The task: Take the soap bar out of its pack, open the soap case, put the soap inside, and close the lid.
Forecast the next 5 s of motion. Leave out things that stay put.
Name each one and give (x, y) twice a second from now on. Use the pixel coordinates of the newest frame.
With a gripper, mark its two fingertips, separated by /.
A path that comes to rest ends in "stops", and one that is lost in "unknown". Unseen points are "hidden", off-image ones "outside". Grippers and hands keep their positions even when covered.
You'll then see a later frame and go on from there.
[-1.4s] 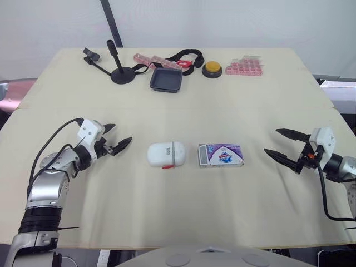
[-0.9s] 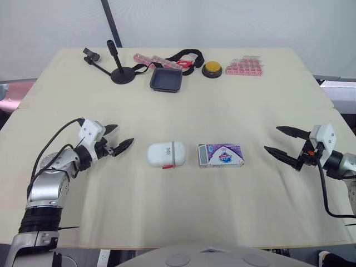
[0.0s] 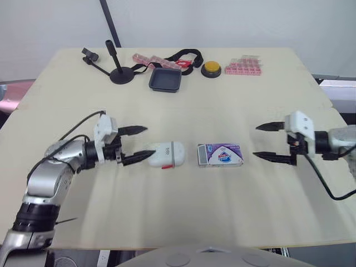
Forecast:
purple and white soap carton: (220, 155) (220, 155) (219, 154) (218, 154) (218, 153) (220, 151) (233, 149) (246, 146) (266, 136) (298, 115) (301, 118)
left gripper: (148, 129)/(156, 151) (146, 135)/(154, 159) (144, 142)/(152, 168) (142, 148)/(150, 175) (143, 149)/(151, 175) (145, 149)/(153, 176) (146, 150)/(154, 176) (148, 150)/(155, 177) (148, 149)/(156, 176) (148, 146)/(155, 174) (149, 145)/(156, 172)
right gripper: (255, 128)/(253, 153) (247, 133)/(245, 158) (238, 137)/(238, 162) (232, 141)/(233, 166) (233, 141)/(233, 162) (236, 141)/(236, 159) (250, 138)/(250, 154) (264, 135)/(265, 150) (285, 130)/(281, 142) (315, 122)/(301, 129) (317, 122)/(303, 127)

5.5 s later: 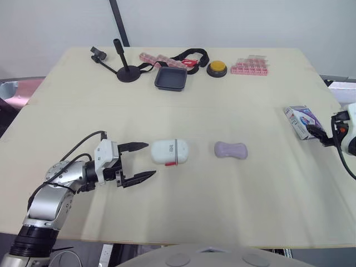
purple and white soap carton: (304, 122) (305, 123) (301, 121) (302, 121) (302, 121) (303, 121) (303, 121) (310, 126) (313, 127) stops
white soap case body with red tab: (165, 151) (166, 152) (163, 151) (164, 151) (164, 151) (165, 151) (167, 149) (179, 148) (181, 146) (182, 145) (184, 147)
translucent white soap case lid: (183, 151) (184, 151) (181, 151) (182, 151) (182, 151) (183, 151) (185, 149) (200, 149) (203, 146) (204, 145) (207, 147)
left gripper: (149, 145)/(156, 171) (152, 132)/(158, 159) (160, 136)/(160, 162) (162, 137)/(162, 163) (164, 139)/(164, 163) (166, 140)/(166, 163) (168, 136)/(167, 161) (180, 132)/(179, 162) (182, 130)/(182, 160) (183, 130)/(183, 159) (185, 131)/(185, 161)
right gripper: (319, 122)/(306, 126) (259, 122)/(250, 147) (237, 148)/(236, 178) (238, 148)/(236, 178) (238, 148)/(236, 178) (239, 147)/(236, 177) (234, 147)/(232, 176) (215, 142)/(206, 150) (211, 146)/(199, 152) (207, 147)/(200, 147) (209, 149)/(203, 149)

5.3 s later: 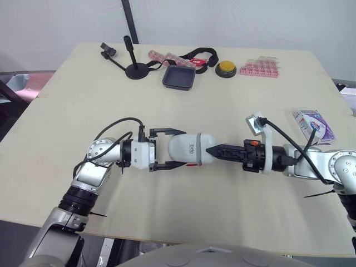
purple and white soap carton: (314, 127) (313, 127) (311, 126) (307, 122) (307, 123) (303, 121) (297, 119) stops
purple soap bar: hidden hidden (235, 151) (233, 149) (233, 149) (230, 149) stops
white soap case body with red tab: (185, 149) (186, 148) (186, 147) (187, 145) (182, 143) (178, 141) (176, 140) (174, 145) (171, 146) (161, 147) (157, 148)
translucent white soap case lid: (209, 149) (251, 154) (294, 159) (290, 157) (290, 157) (287, 156) stops
grey ribbed soap tray: hidden hidden (194, 147) (195, 145) (188, 143) (183, 141) (182, 143) (187, 150) (190, 151) stops
left gripper: (186, 132)/(186, 163) (186, 132)/(187, 162) (186, 131)/(187, 161) (187, 129)/(189, 159) (181, 129)/(184, 157) (177, 128)/(179, 154) (176, 128)/(175, 152) (177, 133)/(171, 156) (173, 134)/(167, 157) (162, 135)/(158, 157) (160, 136)/(157, 159)
right gripper: (210, 150)/(206, 150) (253, 151)/(250, 159) (296, 151)/(294, 167) (295, 149)/(288, 171) (272, 146)/(261, 170) (258, 155)/(246, 181) (253, 169)/(243, 196) stops

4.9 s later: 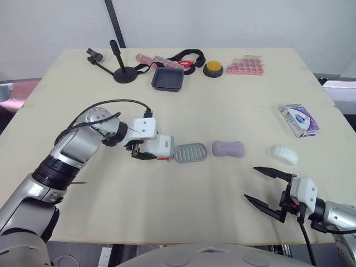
purple and white soap carton: (299, 120) (299, 120) (297, 119) (295, 119) (293, 118) (292, 118) (292, 118) (291, 118) (291, 118) stops
purple soap bar: (228, 149) (229, 149) (227, 149) (226, 149) (225, 149) (224, 149) (217, 148) (205, 146) (192, 143) (188, 149) (186, 151)
white soap case body with red tab: (158, 147) (155, 152) (153, 153) (152, 153) (151, 154) (151, 154) (151, 155) stops
left gripper: (160, 135)/(157, 157) (159, 140)/(155, 164) (151, 146)/(152, 172) (143, 153)/(150, 181) (143, 159)/(152, 187) (144, 165)/(155, 193) (143, 169)/(155, 196) (141, 169)/(152, 197) (139, 170)/(150, 199) (139, 172)/(149, 201) (139, 169)/(150, 196)
right gripper: (253, 168)/(244, 195) (253, 166)/(244, 194) (247, 153)/(239, 181) (242, 141)/(235, 168) (233, 136)/(229, 163) (224, 134)/(223, 158) (213, 134)/(213, 156) (201, 134)/(201, 153) (189, 134)/(189, 151) (185, 140)/(185, 156) (183, 143)/(184, 158)

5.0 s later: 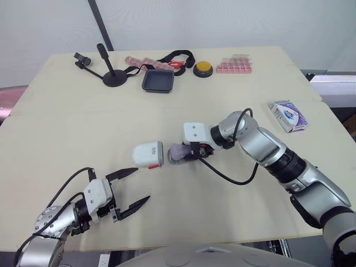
left gripper: (139, 169)/(150, 196) (138, 159)/(150, 186) (146, 148)/(152, 174) (154, 136)/(154, 162) (153, 139)/(151, 165) stops
right gripper: (183, 143)/(184, 158) (180, 127)/(181, 152) (202, 138)/(198, 164) (224, 149)/(215, 175) (226, 152)/(217, 179) (226, 152)/(218, 179) (227, 156)/(219, 183) (228, 159)/(220, 187) (219, 156)/(214, 182) (204, 150)/(201, 175) (189, 144)/(189, 168)

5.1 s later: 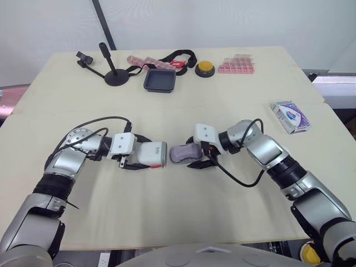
purple and white soap carton: (290, 117) (291, 117) (295, 118) (297, 118) (296, 118) (297, 118) stops
purple soap bar: (186, 152) (189, 151) (203, 153) (216, 158) (219, 154) (213, 150) (213, 148) (214, 151) (208, 152) (202, 152) (199, 153)
white soap case body with red tab: (152, 154) (152, 154) (159, 153) (179, 152) (187, 154) (189, 151) (189, 150) (190, 152) (192, 153) stops
grey ribbed soap tray: (186, 155) (188, 152) (203, 155) (215, 159) (217, 155) (212, 152) (212, 150) (213, 153) (207, 154) (201, 154) (199, 154)
left gripper: (152, 142)/(151, 166) (153, 142)/(151, 167) (160, 141)/(159, 166) (179, 140)/(178, 165) (186, 141)/(186, 166) (187, 139)/(188, 164) (187, 137)/(189, 162) (188, 140)/(189, 165) (190, 140)/(191, 165) stops
right gripper: (186, 142)/(187, 166) (189, 143)/(189, 161) (204, 144)/(204, 164) (217, 149)/(217, 169) (219, 145)/(219, 165) (215, 141)/(215, 160) (214, 139)/(215, 158) (214, 142)/(214, 162) (209, 142)/(209, 166) (210, 143)/(211, 166) (217, 146)/(218, 163)

